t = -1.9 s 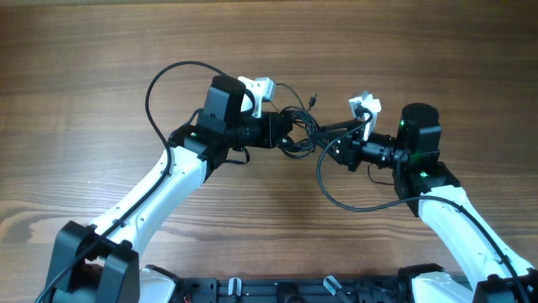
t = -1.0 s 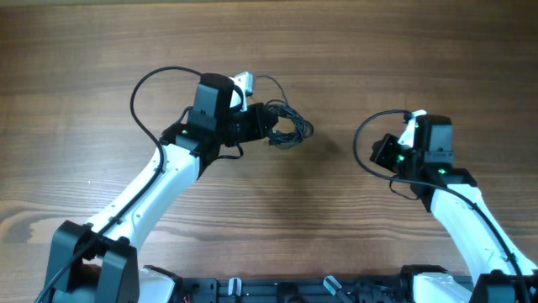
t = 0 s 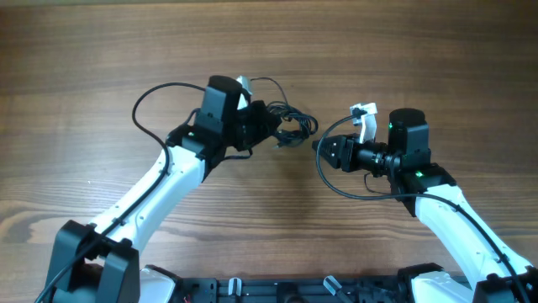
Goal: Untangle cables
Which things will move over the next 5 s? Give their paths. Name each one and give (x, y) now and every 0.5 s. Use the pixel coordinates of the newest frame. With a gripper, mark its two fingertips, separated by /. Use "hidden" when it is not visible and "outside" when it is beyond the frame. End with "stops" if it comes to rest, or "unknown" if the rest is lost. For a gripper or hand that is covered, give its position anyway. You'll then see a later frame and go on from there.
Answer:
tangled black cables: (291, 121) (291, 122) (292, 122) (298, 126) (305, 130) (319, 136) (330, 139) (311, 125) (297, 113) (289, 101) (309, 124)
robot's left gripper: (280, 121)/(280, 121) (281, 121)/(281, 121) (281, 122)/(281, 121) (286, 125)/(286, 125) (301, 128)/(301, 128) (326, 135)/(326, 135) (317, 142)/(317, 142) (303, 118)/(303, 118) (291, 108)/(291, 108) (270, 94)/(270, 93) (311, 132)/(311, 132)
robot's right gripper: (315, 144)/(324, 143) (319, 143)/(332, 141) (326, 144)/(330, 144) (316, 146)/(332, 141) (324, 138)/(345, 138) (328, 127)/(355, 131) (385, 122)/(408, 139) (366, 126)/(390, 138) (349, 129)/(359, 134) (349, 137)/(361, 151) (341, 139)/(347, 126)

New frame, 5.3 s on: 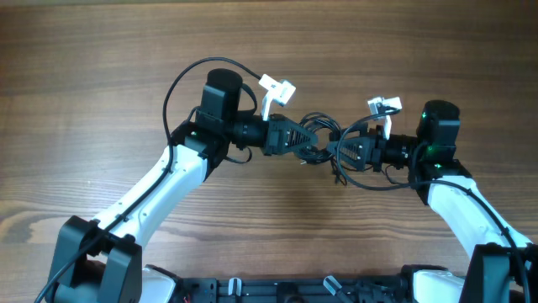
tangled black cables: (324, 142) (327, 143) (330, 138) (335, 124) (336, 125) (342, 127) (348, 128) (344, 129) (343, 131) (349, 128) (358, 124)
robot's left gripper: (316, 139)/(316, 139) (319, 142)/(319, 142) (316, 128)/(322, 130) (300, 130)/(314, 118) (310, 128)/(318, 119) (308, 121)/(308, 121) (242, 102)/(254, 94) (291, 131)/(309, 118) (299, 144)/(322, 116) (290, 147)/(309, 116) (291, 148)/(305, 126)
robot's right gripper: (329, 146)/(331, 136) (330, 139)/(331, 133) (332, 131)/(332, 131) (343, 117)/(344, 117) (343, 117)/(344, 117) (348, 121)/(348, 121) (356, 119)/(357, 119) (349, 117)/(350, 117) (345, 120)/(345, 120) (342, 122)/(343, 122) (339, 122)/(340, 122)

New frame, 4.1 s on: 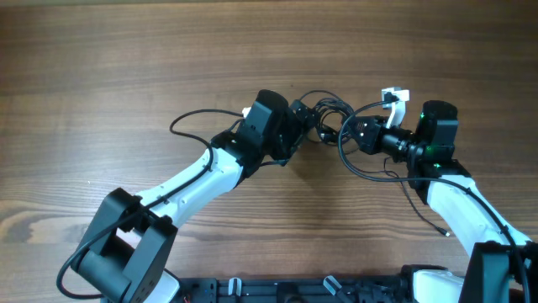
tangled black cables: (343, 131) (351, 127) (359, 123) (367, 119) (361, 122) (352, 125) (344, 126) stops
robot's left gripper: (299, 142)/(319, 116) (289, 146)/(308, 115) (295, 147)/(307, 131) (301, 162)/(306, 160) (272, 142)/(292, 121) (313, 152)/(328, 130) (318, 137)/(327, 117) (302, 135)/(310, 116) (302, 124)/(310, 105) (308, 128)/(315, 110) (301, 124)/(311, 104)
robot's right gripper: (344, 120)/(345, 120) (342, 122)/(342, 122) (339, 121)/(340, 120) (376, 100)/(376, 100) (375, 101)/(376, 101) (354, 110)/(355, 110) (344, 114)/(345, 114) stops

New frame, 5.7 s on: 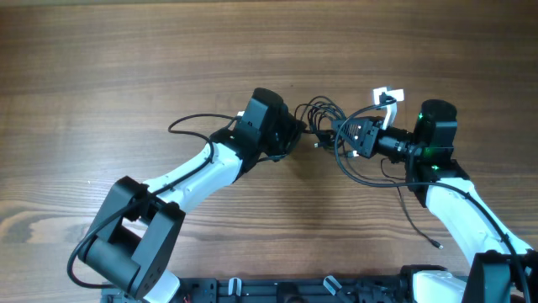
tangled black cables: (335, 135) (334, 135) (338, 131) (347, 133) (341, 128) (340, 133) (335, 140) (327, 146) (323, 149) stops
robot's left gripper: (301, 134)/(306, 126) (310, 133)/(310, 132) (287, 90)/(287, 90) (219, 83)/(220, 69) (280, 143)/(294, 115) (310, 139)/(310, 139) (289, 82)/(289, 82) (246, 123)/(255, 90) (287, 152)/(307, 138) (292, 149)/(314, 136) (299, 155)/(321, 143)
robot's right gripper: (334, 123)/(334, 123) (336, 121)/(336, 121) (347, 119)/(348, 119) (359, 112)/(360, 112) (351, 116)/(352, 116) (345, 125)/(345, 125) (351, 131)/(352, 131) (338, 134)/(338, 134) (336, 133)/(337, 133) (330, 139)/(331, 139) (329, 139)/(329, 139)

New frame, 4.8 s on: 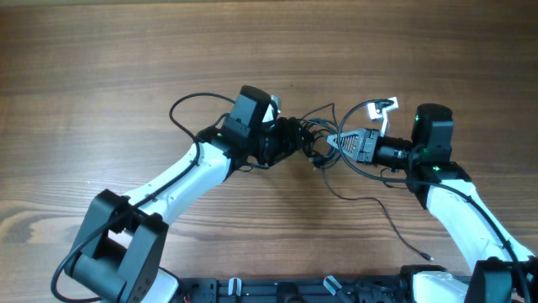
tangled black cables: (323, 151) (322, 151) (315, 154) (289, 166) (290, 162) (287, 141) (291, 134) (316, 149) (325, 144) (327, 153) (328, 160)
robot's left gripper: (297, 150)/(315, 139) (305, 153)/(327, 142) (320, 153)/(322, 152) (268, 170)/(268, 170) (277, 160)/(277, 160) (295, 139)/(295, 139) (248, 86)/(253, 84) (255, 102)/(266, 94) (292, 130)/(312, 125) (304, 131)/(332, 131) (294, 126)/(329, 124)
robot's right gripper: (329, 139)/(329, 139) (330, 137)/(330, 137) (327, 140)/(327, 140) (333, 125)/(346, 134) (324, 122)/(334, 132) (304, 134)/(314, 146) (328, 135)/(328, 136) (343, 141)/(343, 141) (338, 112)/(339, 112) (365, 142)/(397, 162) (366, 125)/(402, 138)

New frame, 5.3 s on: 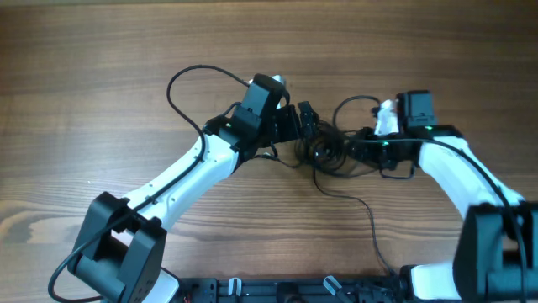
tangled black cables: (328, 159) (334, 143) (336, 157) (351, 148) (357, 145) (353, 144) (347, 147) (346, 149) (335, 150) (321, 150) (315, 151)
robot's left gripper: (282, 127)/(317, 118) (289, 125)/(315, 122) (276, 150)/(308, 140) (226, 157)/(249, 144) (269, 103)/(296, 106) (329, 131)/(347, 110) (331, 121)/(344, 92) (350, 129)/(356, 116) (281, 107)/(281, 107) (180, 123)/(180, 123) (161, 128)/(161, 128)
robot's right gripper: (342, 150)/(350, 153) (303, 96)/(303, 96) (316, 81)/(316, 81) (386, 46)/(386, 46) (352, 72)/(352, 72) (350, 80)/(350, 80) (312, 103)/(312, 103) (307, 105)/(307, 104) (347, 80)/(347, 80) (516, 30)/(516, 30) outside

